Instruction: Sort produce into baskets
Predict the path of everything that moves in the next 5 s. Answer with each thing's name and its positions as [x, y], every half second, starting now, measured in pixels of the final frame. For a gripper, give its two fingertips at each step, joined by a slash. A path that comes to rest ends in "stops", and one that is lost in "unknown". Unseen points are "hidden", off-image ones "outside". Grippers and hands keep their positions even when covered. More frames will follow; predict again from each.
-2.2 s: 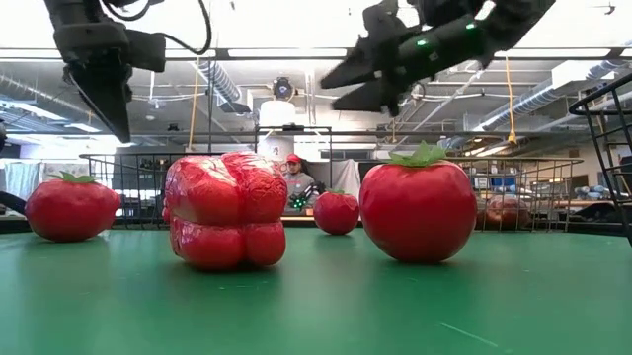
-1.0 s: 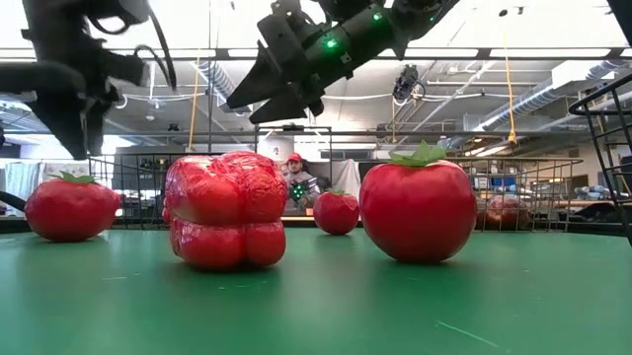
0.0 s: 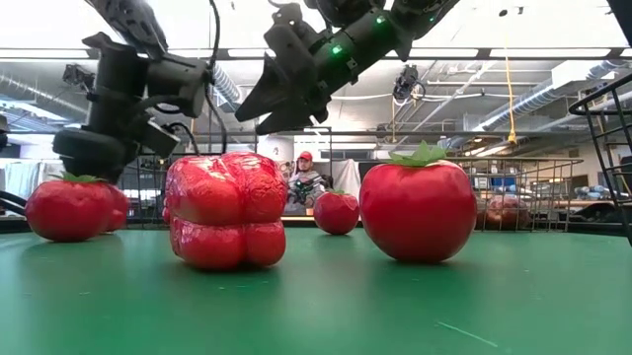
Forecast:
red bell pepper: [97, 205] [99, 203] [113, 162] hidden hidden hidden hidden hidden hidden hidden hidden
robot's left gripper: [105, 201]/[86, 213] [105, 200]/[94, 208] [127, 162]/[116, 164] [200, 109]/[198, 107] [209, 152]/[219, 157] [224, 175]/[239, 182] [217, 124]/[229, 123] [154, 74]/[140, 50] [16, 66]/outside outside outside
robot's right gripper: [240, 114]/[259, 129] [247, 113]/[265, 128] [257, 108]/[273, 122] [256, 106]/[273, 121] [316, 59]/[324, 77] [366, 50]/[378, 66] [367, 49]/[379, 66] [365, 47]/[378, 64] [368, 49]/[378, 68] [360, 29]/[367, 49] [355, 14]/[361, 36]

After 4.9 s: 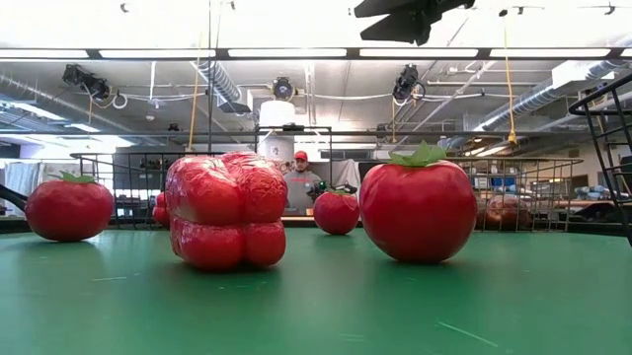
red bell pepper: hidden hidden hidden hidden [123, 105] [175, 136] [161, 169] [151, 199] [152, 205] [152, 210] [152, 210]
robot's left gripper: outside outside outside outside [129, 110]/[141, 120] [169, 135]/[187, 143] [154, 164]/[172, 172] [158, 153]/[177, 161] [242, 110]/[252, 96] [272, 108]/[228, 86] [274, 177]/[172, 166]
robot's right gripper: [355, 14]/[361, 36] [355, 13]/[361, 36] [355, 13]/[361, 36] [355, 13]/[361, 38] [359, 24]/[365, 47] [367, 39]/[372, 61] [370, 47]/[376, 68] [370, 50]/[376, 70] [383, 60]/[395, 77] [421, 55]/[425, 86] [419, 48]/[423, 81]

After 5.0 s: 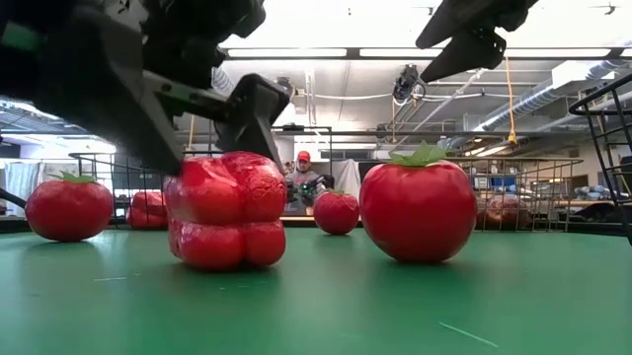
red bell pepper: [226, 210] [245, 214] [264, 147] [244, 102] [223, 130] [202, 158] [185, 180] stops
robot's left gripper: [274, 177]/[172, 166] [281, 209]/[207, 207] [273, 140]/[261, 136] [241, 97]/[251, 93] [205, 125]/[222, 130] [183, 155]/[207, 164] [213, 143]/[234, 147] [250, 101]/[266, 86] [255, 93]/[270, 73] [263, 108]/[286, 92] [263, 139]/[286, 131]
robot's right gripper: [419, 48]/[423, 81] [418, 47]/[423, 81] [420, 51]/[426, 83] [421, 53]/[426, 84] [420, 52]/[427, 85] [420, 52]/[427, 85] [415, 56]/[424, 83] [405, 95]/[413, 113] [377, 96]/[384, 118] [350, 132]/[359, 144] [327, 179]/[337, 179]

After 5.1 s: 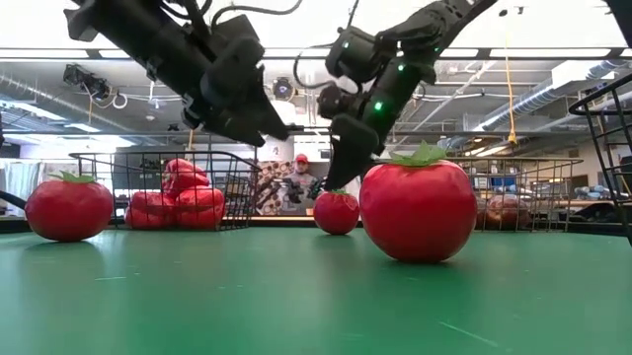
red tomato: [337, 213] [338, 213] [340, 206] [380, 152] [474, 43] hidden hidden hidden hidden hidden hidden
robot's left gripper: [263, 143]/[286, 136] [262, 153]/[284, 150] [262, 154]/[284, 149] [261, 155]/[285, 148] [263, 154]/[287, 146] [263, 154]/[287, 147] [263, 154]/[287, 147] [262, 159]/[288, 145] [288, 133]/[307, 106] [302, 102]/[319, 62] [337, 150]/[355, 112]
robot's right gripper: [326, 186]/[337, 185] [328, 202]/[342, 199] [331, 201]/[340, 200] [347, 154]/[353, 157] outside/[423, 27] outside outside outside outside outside outside

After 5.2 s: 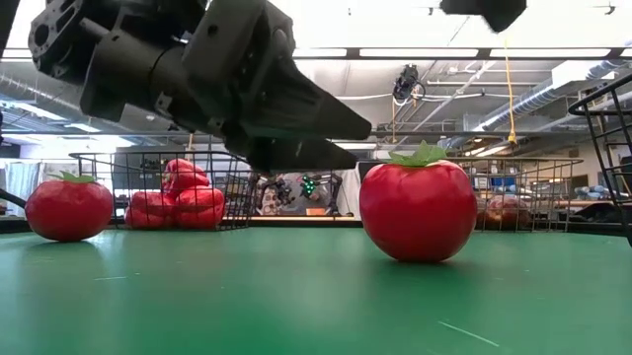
red tomato: [418, 209] [415, 209] [403, 210] [411, 196] [482, 83] hidden hidden hidden hidden hidden hidden
robot's left gripper: [354, 160]/[365, 128] [350, 173]/[355, 155] [349, 176]/[354, 161] [348, 177]/[354, 161] [340, 191]/[348, 179] [335, 199]/[343, 190] [328, 209]/[339, 199] [327, 183]/[338, 169] [250, 159]/[252, 153] [153, 129]/[146, 134] [80, 137]/[71, 155]
robot's right gripper: outside/[447, 9] [440, 115]/[396, 147] [421, 198]/[370, 205] [423, 188]/[385, 192] [464, 46]/[434, 71] outside/[608, 11] outside outside outside outside outside

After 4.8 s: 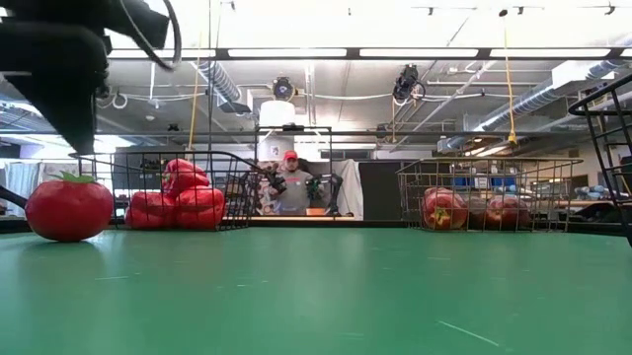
red tomato: [69, 209] [69, 209] [93, 206] [193, 208] [242, 209] [232, 209] [213, 210] [191, 210] [152, 211] [160, 210] [181, 210]
robot's left gripper: [94, 135]/[90, 154] [66, 158]/[56, 167] [60, 237]/[44, 247] [122, 225]/[115, 231] [215, 176]/[212, 166] [223, 151]/[223, 144] [193, 198]/[193, 203] [202, 206]/[208, 212] [181, 209]/[195, 219] [196, 233]/[207, 231] [212, 160]/[220, 161]
robot's right gripper: outside outside outside outside outside/[605, 45] outside/[381, 33] [269, 140]/[286, 139] [274, 178]/[291, 174] [271, 175]/[286, 173] [270, 174]/[283, 174] [275, 178]/[287, 180]

